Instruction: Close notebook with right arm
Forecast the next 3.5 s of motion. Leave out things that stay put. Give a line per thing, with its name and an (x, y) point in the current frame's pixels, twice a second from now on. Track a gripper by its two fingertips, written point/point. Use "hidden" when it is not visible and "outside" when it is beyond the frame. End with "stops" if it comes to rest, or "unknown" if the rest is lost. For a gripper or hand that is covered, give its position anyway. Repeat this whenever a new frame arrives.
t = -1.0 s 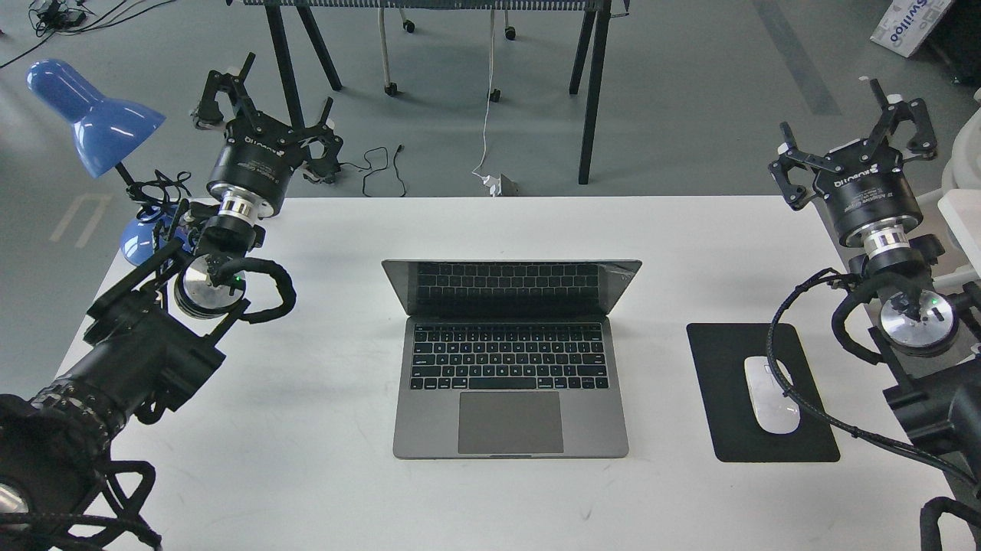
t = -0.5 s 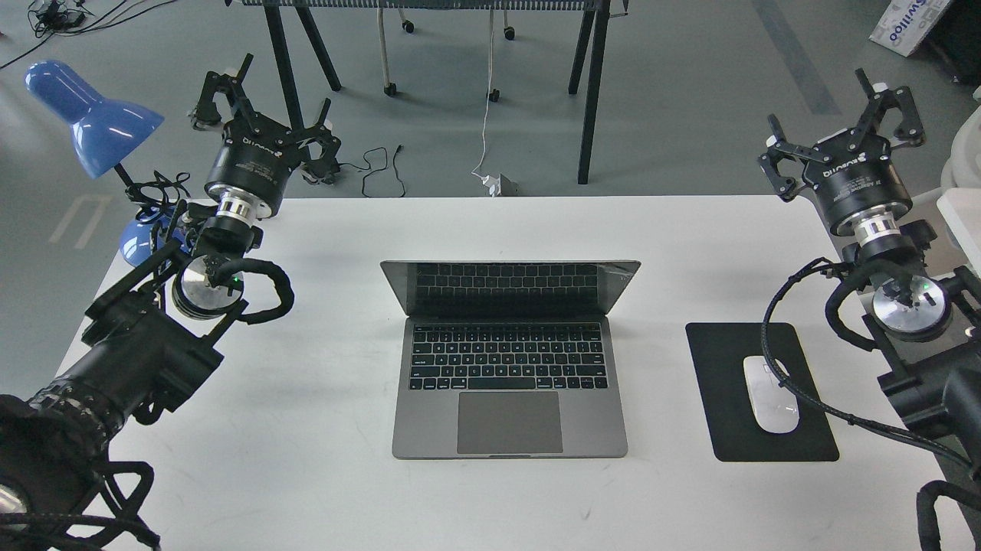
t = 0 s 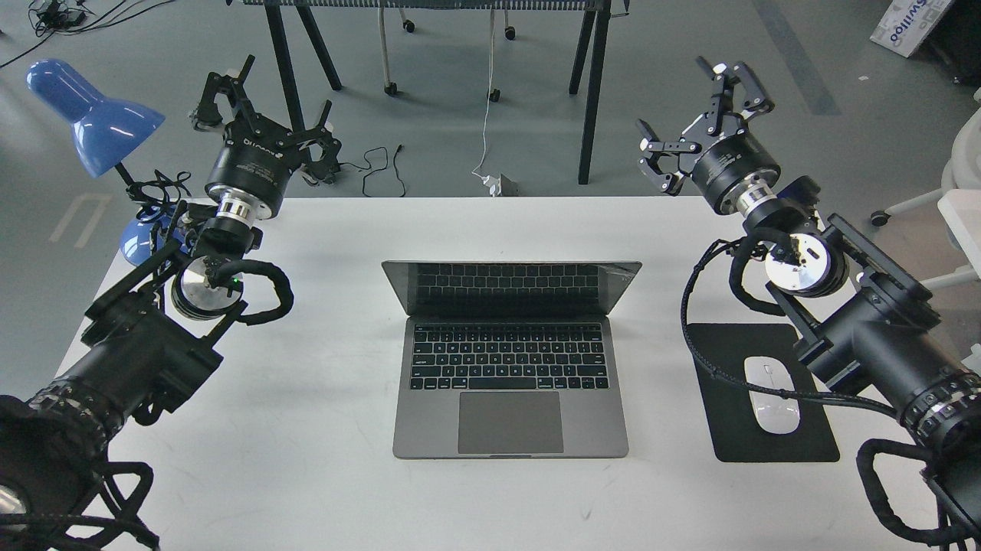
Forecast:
grey laptop: (510, 358) (510, 360) (510, 384) stops
robot's right gripper: (680, 75)/(628, 133) (604, 137)/(569, 202) (572, 209)/(555, 273) (554, 280)/(552, 340) (550, 328)/(555, 386) (559, 334)/(565, 392) (564, 336)/(569, 394) (603, 245)/(593, 305)

